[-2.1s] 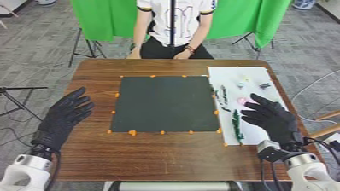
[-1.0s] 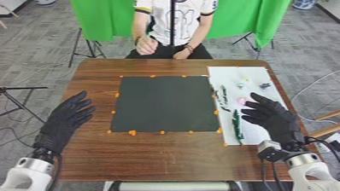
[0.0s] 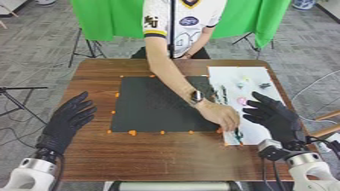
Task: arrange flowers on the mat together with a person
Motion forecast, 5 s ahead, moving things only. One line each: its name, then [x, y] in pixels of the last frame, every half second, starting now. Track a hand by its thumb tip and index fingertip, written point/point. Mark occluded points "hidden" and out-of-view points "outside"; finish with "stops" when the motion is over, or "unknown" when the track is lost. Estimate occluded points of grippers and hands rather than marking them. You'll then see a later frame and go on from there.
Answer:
green leafy sprig: [237, 127] [186, 123] [134, 118] stops
right robot hand: [243, 116]/[243, 110] [243, 117]/[242, 111] [242, 118]/[241, 111] [242, 118]/[241, 111] [242, 115]/[241, 109] [279, 112]/[280, 107] [281, 124]/[299, 119] [283, 133]/[302, 125] [281, 136]/[298, 126] [281, 135]/[289, 128] [278, 137]/[282, 132]
human hand on the left: [234, 126]/[237, 126] [185, 120]/[185, 122] [136, 114]/[133, 118] [137, 114]/[134, 118] [136, 74]/[131, 82] [132, 54]/[126, 58] [133, 58]/[127, 62] stops

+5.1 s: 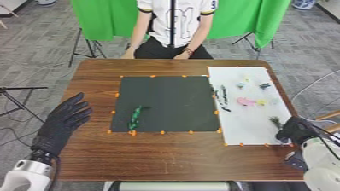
branched olive-green sprig: [279, 127] [255, 95] [190, 100] [171, 109] [163, 114] [157, 115] stops
right robot hand: [277, 137]/[281, 133] [257, 101]/[264, 106] [192, 104]/[198, 104] [175, 115]/[177, 111] [168, 122]/[166, 115] [163, 125]/[159, 116] [165, 124]/[159, 113] [169, 120]/[158, 109] [168, 126]/[160, 116] [169, 126]/[164, 115] [175, 118]/[169, 106]

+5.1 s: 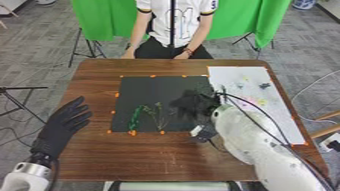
dark forked sprig: [221, 98] [221, 98] [221, 98] [212, 101] [190, 110] [186, 115] stops
left robot hand: [89, 121]/[91, 114] [81, 118]/[83, 110] [77, 114]/[80, 107] [80, 114]/[83, 106] [80, 114]/[83, 106] [81, 115]/[83, 107] [82, 115]/[84, 107] stops
right robot hand: [176, 117]/[169, 105] [233, 110]/[230, 103] [278, 98]/[279, 91] [269, 99]/[270, 92] [249, 100]/[249, 93] [244, 101]/[242, 95] [246, 103]/[245, 96] [253, 101]/[251, 96] [255, 104]/[258, 94] [251, 104]/[258, 88] [245, 103]/[250, 90]
human hand on the left: [133, 58]/[127, 62] [171, 56]/[171, 60] [217, 87]/[220, 89] [215, 99]/[219, 100] [193, 107]/[196, 109] [188, 108]/[193, 110] [157, 53]/[156, 58] [141, 52]/[135, 56] [137, 59]/[131, 62] stops

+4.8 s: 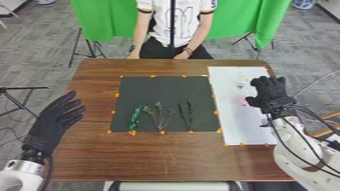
pink flower: [246, 101] [246, 102] [233, 98] [201, 87] [137, 95] [110, 121] [117, 112] hidden [123, 113] stops
left robot hand: [83, 116]/[85, 108] [83, 116]/[85, 108] [79, 117]/[82, 109] [72, 121]/[74, 112] [75, 118]/[77, 110] [78, 112]/[81, 104] [81, 111]/[83, 103] [81, 112]/[84, 104] [80, 114]/[83, 107] [78, 118]/[81, 110] [79, 118]/[82, 111]
right robot hand: [245, 99]/[251, 83] [244, 106]/[248, 96] [231, 103]/[233, 94] [205, 91]/[204, 83] [143, 98]/[138, 89] [114, 124]/[105, 112] [120, 115]/[111, 103] [117, 116]/[109, 99] [114, 103]/[110, 86] [160, 117]/[156, 105] [223, 112]/[223, 104]

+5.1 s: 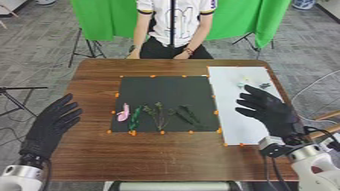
pale yellow flower: hidden [261, 102] [261, 102] [238, 99] [215, 96] [190, 86] [149, 94] [140, 97] stops
right robot hand: [236, 110]/[237, 102] [266, 110]/[267, 102] [257, 111]/[258, 104] [255, 110]/[256, 103] [253, 109]/[255, 102] [252, 108]/[253, 101] [253, 107]/[253, 101] [259, 109]/[258, 105] [265, 110]/[264, 102] [271, 109]/[270, 98] [275, 109]/[274, 96]
human hand on the left: [138, 59]/[132, 62] [140, 58]/[134, 62] [197, 54]/[200, 57] [198, 65]/[201, 72] [200, 76]/[201, 86] [189, 76]/[191, 86] [152, 83]/[149, 92] [137, 63]/[130, 66] [137, 58]/[130, 60] [139, 58]/[132, 61] [140, 58]/[133, 62]

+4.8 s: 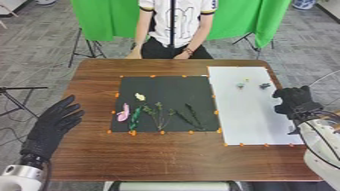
small white flower: [275, 102] [275, 102] [267, 99] [236, 94] [190, 97] [144, 100] [147, 98] [157, 104] stops
right robot hand: [275, 109]/[274, 95] [276, 107]/[276, 97] [269, 103]/[269, 96] [239, 99]/[237, 91] [195, 101]/[189, 93] [150, 103]/[141, 94] [152, 101]/[143, 90] [149, 101]/[143, 86] [147, 82]/[143, 68] [182, 90]/[171, 70] [246, 104]/[243, 94]
human hand on the left: [140, 58]/[133, 62] [140, 58]/[133, 62] [140, 58]/[133, 62] [140, 58]/[133, 62] [140, 58]/[133, 62] [140, 58]/[133, 62] [140, 58]/[133, 62] [140, 58]/[133, 62] [140, 58]/[133, 62] [140, 58]/[133, 62] [167, 49]/[166, 55]

